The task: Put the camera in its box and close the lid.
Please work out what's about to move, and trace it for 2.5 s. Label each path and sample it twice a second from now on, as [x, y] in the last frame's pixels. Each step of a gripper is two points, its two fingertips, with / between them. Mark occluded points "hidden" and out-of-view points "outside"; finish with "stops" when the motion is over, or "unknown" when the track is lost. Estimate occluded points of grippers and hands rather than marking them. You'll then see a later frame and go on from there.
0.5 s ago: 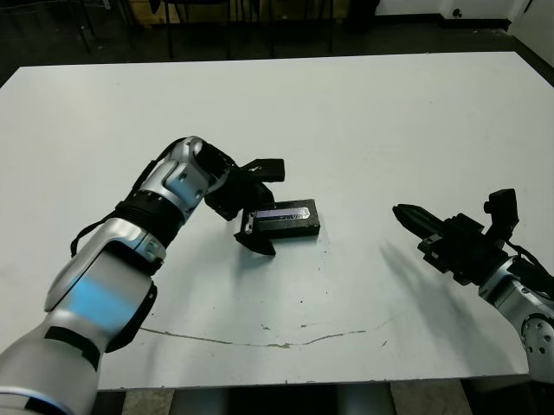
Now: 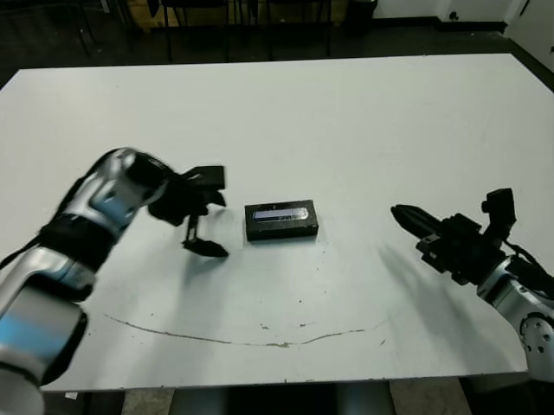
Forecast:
left gripper: [229, 255]/[226, 206] [195, 242]/[176, 193] [245, 201]/[231, 180] [280, 185]/[272, 183] [287, 199]/[283, 199] [284, 201]/[280, 200]

